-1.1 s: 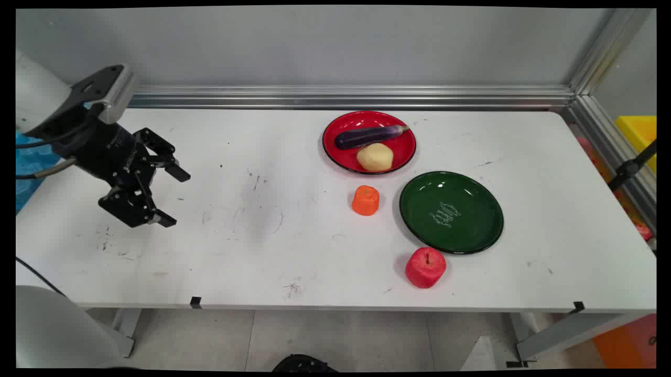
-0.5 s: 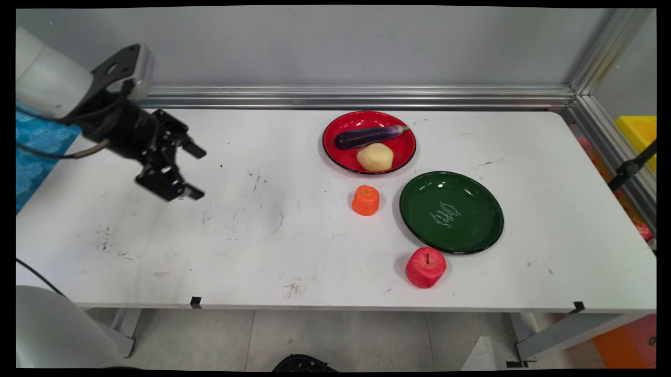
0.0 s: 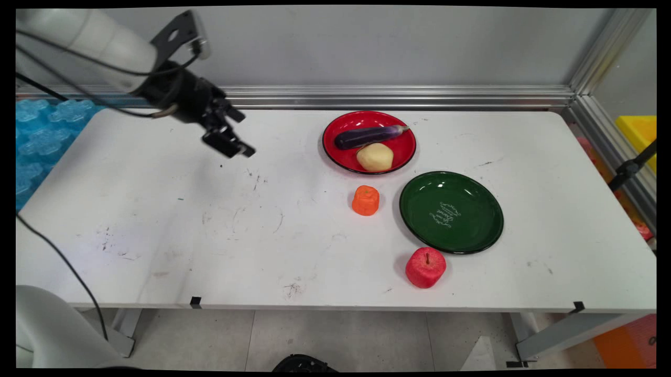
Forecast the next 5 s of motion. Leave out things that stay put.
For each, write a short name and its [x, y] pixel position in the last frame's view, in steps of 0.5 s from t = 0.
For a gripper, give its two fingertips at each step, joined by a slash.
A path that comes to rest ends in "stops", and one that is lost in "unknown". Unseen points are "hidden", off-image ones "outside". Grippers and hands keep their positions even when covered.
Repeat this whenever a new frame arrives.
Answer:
purple eggplant: [369, 136] [369, 136] [369, 136] [369, 136] [369, 136] [368, 134] [367, 133] [367, 117] [364, 101] [360, 136] [358, 185]
black robot gripper: [243, 117]/[253, 153] [285, 99]/[299, 128] [308, 101]/[321, 128] [329, 105]/[341, 129] [351, 109]/[362, 130] [351, 115]/[359, 133] [351, 122]/[356, 137] [350, 111]/[355, 125] [346, 96]/[352, 111] [342, 130]/[342, 147] [342, 178]/[338, 196]

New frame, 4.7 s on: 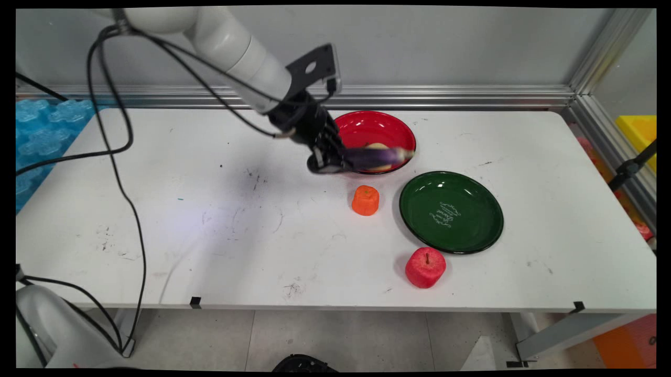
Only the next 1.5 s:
purple eggplant: [358, 160] [358, 206] [367, 227] [365, 237]
black robot gripper: [341, 153]/[340, 171] [343, 198]/[338, 216] [352, 219]/[349, 238] [349, 229]/[347, 248]

